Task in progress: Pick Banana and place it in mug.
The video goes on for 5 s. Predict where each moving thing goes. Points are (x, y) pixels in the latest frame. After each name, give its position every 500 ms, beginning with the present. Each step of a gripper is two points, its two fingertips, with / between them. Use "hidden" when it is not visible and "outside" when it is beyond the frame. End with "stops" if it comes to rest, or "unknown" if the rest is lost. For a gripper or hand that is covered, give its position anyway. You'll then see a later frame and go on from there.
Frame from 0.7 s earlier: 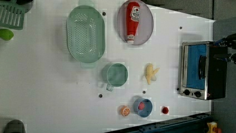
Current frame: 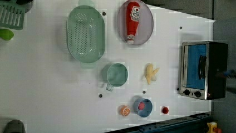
yellow peeled plush banana: (150, 73) (150, 73) (150, 73) (150, 73) (153, 72) (165, 73) (190, 71) (198, 73) (164, 83) (134, 83) (126, 80)
black robot gripper: (215, 75)/(219, 73) (192, 74)/(196, 73) (168, 73)/(172, 72) (144, 72)/(149, 72) (147, 73)/(153, 72) (160, 74)/(165, 73) (184, 71)/(189, 71) (191, 74)/(196, 75) (158, 84)/(163, 84) (129, 83)/(134, 83) (120, 78)/(126, 80)

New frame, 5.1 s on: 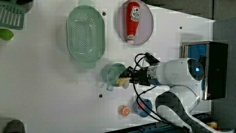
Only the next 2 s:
yellow peeled plush banana: (125, 79) (114, 74) stops
black robot gripper: (119, 77)/(126, 80) (116, 71)/(130, 80) (133, 66)/(147, 77) (194, 57)/(202, 76) (226, 61)/(232, 80)

